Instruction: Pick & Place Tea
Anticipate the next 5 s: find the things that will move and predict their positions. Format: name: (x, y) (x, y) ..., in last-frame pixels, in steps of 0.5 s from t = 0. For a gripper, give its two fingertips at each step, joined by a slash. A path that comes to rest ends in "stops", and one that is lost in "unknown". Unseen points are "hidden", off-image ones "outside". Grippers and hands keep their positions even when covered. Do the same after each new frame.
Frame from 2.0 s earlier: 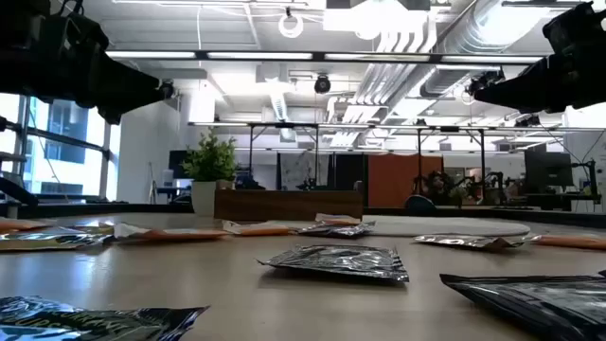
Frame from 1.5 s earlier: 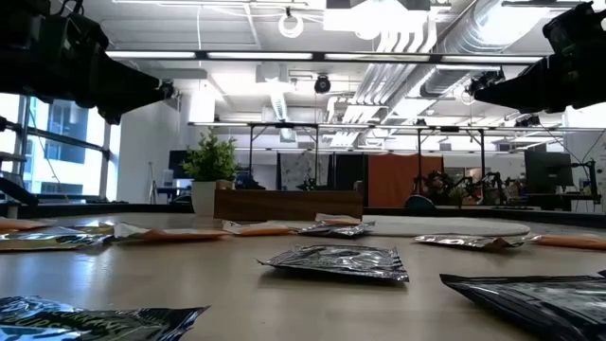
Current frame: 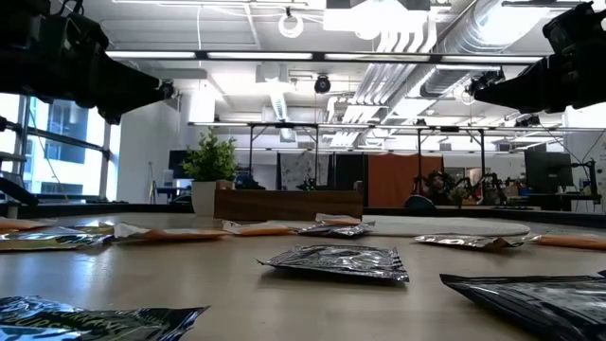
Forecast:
dark foil tea packet: (335, 229) (335, 229) (335, 229) (335, 229) (335, 229) (335, 229) (335, 229) (335, 229) (335, 229) (335, 229) (327, 196)
robot's left gripper: (163, 99)/(157, 88) (163, 99)/(158, 87) (154, 84)/(140, 70) (140, 83)/(119, 63) (136, 57)/(116, 31) (149, 111)/(139, 94) (163, 110)/(158, 95) (179, 85)/(178, 68) (181, 98)/(184, 83) (181, 104)/(185, 92) (180, 107)/(184, 96)
robot's right gripper: (474, 97)/(474, 97) (474, 97)/(474, 97) (474, 97)/(474, 97) (474, 97)/(474, 97) (474, 97)/(474, 97) (475, 92)/(475, 93) (471, 41)/(470, 43) (429, 45)/(426, 58) (363, 174)/(366, 181) (349, 236)/(353, 237) (358, 241)/(358, 241)

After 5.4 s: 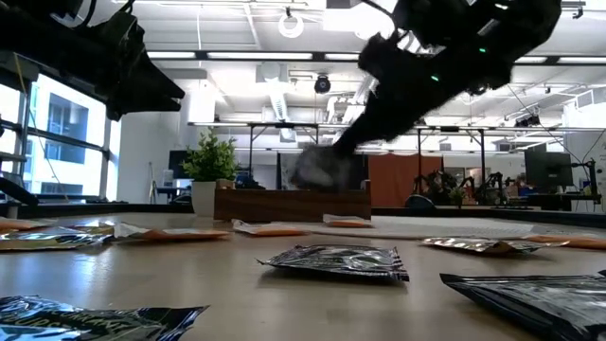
dark foil tea packet: (320, 169) (281, 175) (250, 180) (252, 184) (252, 188) stops
robot's right gripper: (329, 144)/(329, 144) (265, 154)/(265, 154) (255, 162)/(255, 162) (254, 166)/(256, 163) (284, 102)/(281, 109) (332, 97)/(321, 115) outside outside outside (318, 80)/(319, 79) (250, 144)/(250, 144)

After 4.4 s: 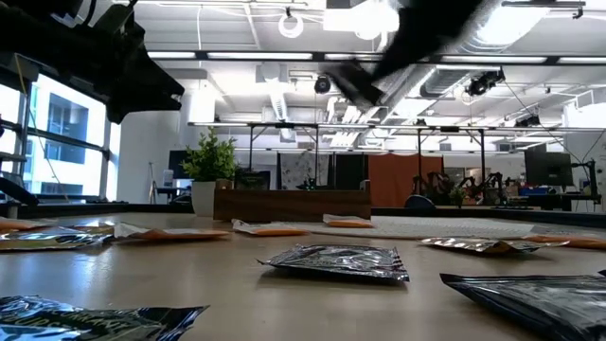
dark foil tea packet: (554, 303) (554, 303) (554, 303) (554, 303) (554, 303) (554, 303) (554, 303) (543, 304) (499, 299) (434, 283) (434, 283)
robot's right gripper: (360, 90)/(360, 90) (258, 134)/(259, 134) (262, 173)/(262, 172) (264, 168)/(267, 156) (279, 73)/(274, 83) (445, 167)/(396, 179) (597, 211)/(562, 227) (604, 310)/(588, 317) (574, 327)/(573, 327) (416, 173)/(415, 174) (441, 152)/(424, 178)

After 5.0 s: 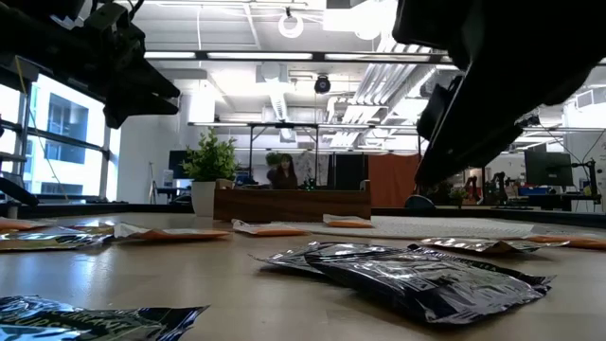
dark foil tea packet: (434, 283) (432, 282) (371, 227) (289, 165) (256, 182) (248, 183) hidden hidden hidden hidden hidden
silvery black tea packet: (331, 260) (334, 260) (324, 258) (312, 256) stops
shiny foil tea packet: (490, 245) (490, 245) (473, 243) (453, 240) stops
robot's left gripper: (177, 110)/(179, 95) (177, 110)/(179, 95) (174, 115)/(176, 99) (174, 115)/(175, 102) (173, 118)/(173, 105) (172, 120)/(173, 108) (176, 113)/(178, 100) (173, 113)/(170, 96) (183, 107)/(170, 82) (147, 190)/(145, 179) (106, 218)/(108, 209)
robot's right gripper: (441, 152)/(424, 178) (442, 264)/(425, 272) (402, 275)/(401, 274) (281, 122)/(281, 121) (265, 172)/(265, 172) (253, 165)/(253, 164) (248, 157)/(248, 149) (244, 81)/(243, 85) (301, 164)/(287, 166) (267, 161)/(262, 158) (240, 129)/(240, 132)

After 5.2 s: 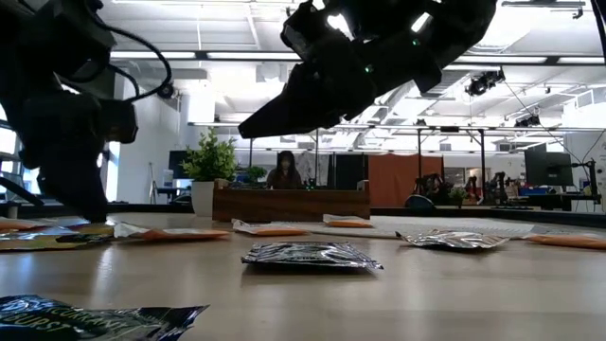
gold foil tea packet: (97, 228) (102, 228) (128, 220) (212, 135) (211, 127) (223, 101) (234, 105) (239, 108) (262, 138) (304, 119) (303, 173)
robot's left gripper: (101, 224)/(103, 215) (110, 232)/(111, 227) (136, 217)/(136, 217) (205, 128)/(205, 128) (200, 116)/(200, 116) (214, 92)/(214, 92) (231, 92)/(231, 92) (232, 91)/(232, 91) (230, 97)/(237, 96) (220, 72)/(229, 70) (212, 78)/(220, 79)
robot's right gripper: (240, 128)/(240, 131) (239, 127)/(239, 130) (241, 133)/(248, 136) (240, 109)/(249, 120) (242, 108)/(251, 119) (240, 90)/(248, 101) (239, 99)/(242, 102) (246, 113)/(246, 113) (260, 142)/(260, 142) (308, 110)/(308, 110) (301, 169)/(301, 169)

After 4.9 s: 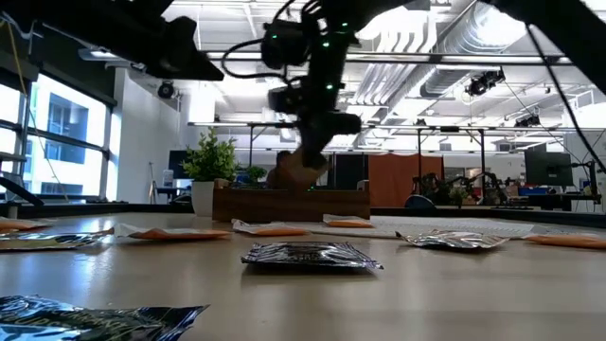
gold foil tea packet: (302, 170) (307, 186) (301, 193) stops
wooden tea box: (291, 205) (306, 205) stops
robot's left gripper: (215, 76)/(223, 76) (205, 85)/(214, 88) (205, 84)/(214, 87) (203, 75)/(212, 76) (123, 84)/(114, 66) outside outside outside (36, 201)/(35, 201) (75, 192)/(74, 192) (72, 224)/(36, 229)
robot's right gripper: (306, 165)/(306, 165) (311, 184)/(308, 182) (296, 174)/(292, 167) (301, 131)/(300, 131) (233, 147)/(232, 148) (152, 114)/(163, 122) (163, 136)/(173, 140) (164, 138)/(174, 142) (167, 137)/(179, 143) (159, 163)/(176, 177) (158, 163)/(174, 176)

